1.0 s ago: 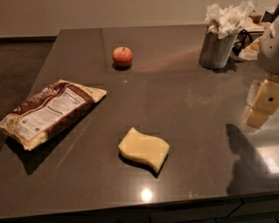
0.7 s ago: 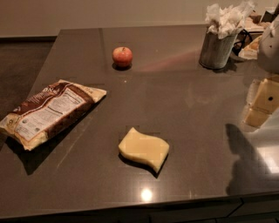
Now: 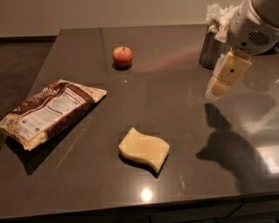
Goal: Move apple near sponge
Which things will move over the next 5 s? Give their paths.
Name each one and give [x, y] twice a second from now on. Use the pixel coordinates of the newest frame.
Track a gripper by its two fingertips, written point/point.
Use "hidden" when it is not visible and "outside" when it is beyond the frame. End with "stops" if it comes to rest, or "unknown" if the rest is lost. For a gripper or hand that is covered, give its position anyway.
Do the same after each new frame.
red apple: [123, 57] [123, 57] [123, 57] [123, 57] [123, 57] [123, 57] [123, 57] [123, 57] [123, 57] [128, 53] [132, 59]
robot gripper: [211, 98]/[211, 84] [185, 86]/[187, 72] [159, 73]/[163, 61] [137, 66]/[143, 53] [126, 68]/[132, 53] [118, 68]/[126, 53] [114, 67]/[121, 52] [112, 66]/[120, 52] [116, 63]/[120, 53] [122, 60]/[125, 49] [127, 68]/[129, 53]

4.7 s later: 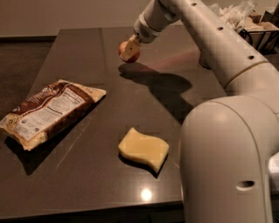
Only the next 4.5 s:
red apple: [129, 52] [133, 63] [137, 74] [141, 85] [146, 94] [151, 103] [153, 107] [154, 110] [154, 109] [154, 108]
robot gripper: [123, 59]/[127, 47] [129, 72]/[131, 56] [134, 85]/[135, 64] [141, 97]/[139, 72] [148, 107]/[142, 81] [153, 116]/[146, 89] [155, 120]/[147, 92] [157, 123]/[148, 95] [157, 123]/[148, 94] [162, 128]/[148, 85]

